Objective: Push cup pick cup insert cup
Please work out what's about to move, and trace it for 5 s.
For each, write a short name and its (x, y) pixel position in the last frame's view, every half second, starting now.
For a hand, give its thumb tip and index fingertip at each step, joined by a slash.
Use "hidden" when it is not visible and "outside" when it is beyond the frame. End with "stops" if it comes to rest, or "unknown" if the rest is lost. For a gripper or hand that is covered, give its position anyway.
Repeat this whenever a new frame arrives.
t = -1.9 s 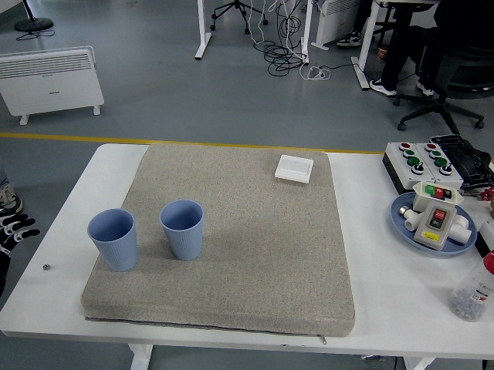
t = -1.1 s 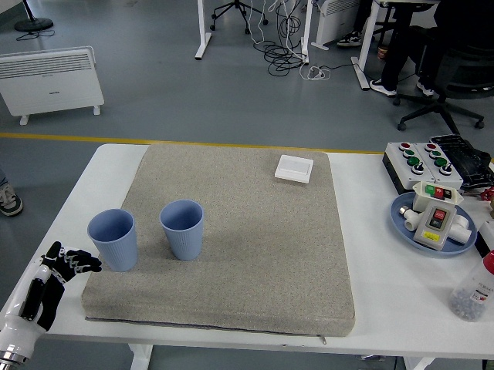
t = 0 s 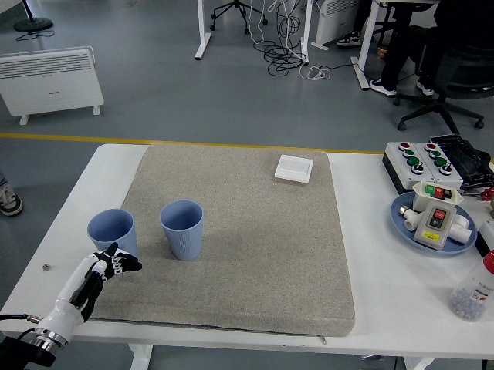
blue ribbed cup: (114, 239) (112, 236) (110, 234) (113, 230) (118, 224) (122, 217) (126, 210) (127, 206) stops
black and white robot hand: (115, 244)/(137, 260) (111, 243)/(131, 259) (104, 243)/(123, 259) (103, 237)/(121, 252) (113, 227)/(130, 243) (122, 219)/(138, 236) (134, 210)/(147, 226) (136, 205)/(149, 222) (137, 204)/(151, 221) (123, 203)/(138, 220) (108, 164)/(127, 183)

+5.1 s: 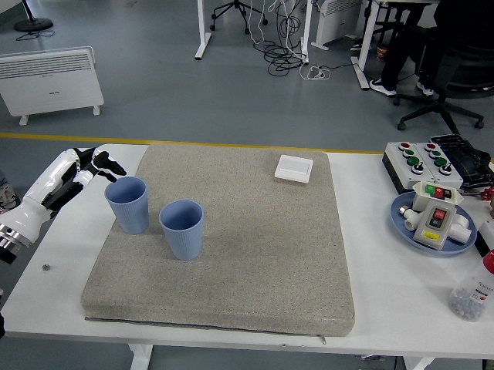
blue ribbed cup: (183, 229) (183, 229) (183, 229) (183, 229) (178, 232) (179, 229) (169, 192) (135, 148) (127, 160) (121, 166) (120, 169)
black and white robot hand: (106, 154)/(125, 173) (195, 218)/(197, 170) (201, 252)/(215, 195) (195, 253)/(211, 199) (185, 247)/(204, 215) (187, 244)/(204, 212) (178, 207)/(194, 173) (147, 163)/(159, 129) (138, 173)/(151, 141) (132, 179)/(144, 147) (130, 182)/(143, 151)

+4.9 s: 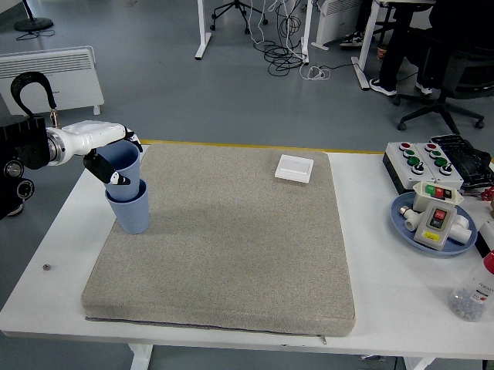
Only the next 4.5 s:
blue ribbed cup: (120, 169) (123, 169) (125, 190) (127, 198) stops
black and white robot hand: (130, 182)/(142, 151) (134, 182)/(146, 151) (135, 179)/(144, 134) (148, 135)/(148, 97) (62, 91)/(69, 68) (0, 130)/(5, 113) (0, 177)/(16, 164) (0, 187)/(29, 178) (0, 185)/(33, 178) (1, 183)/(38, 178)

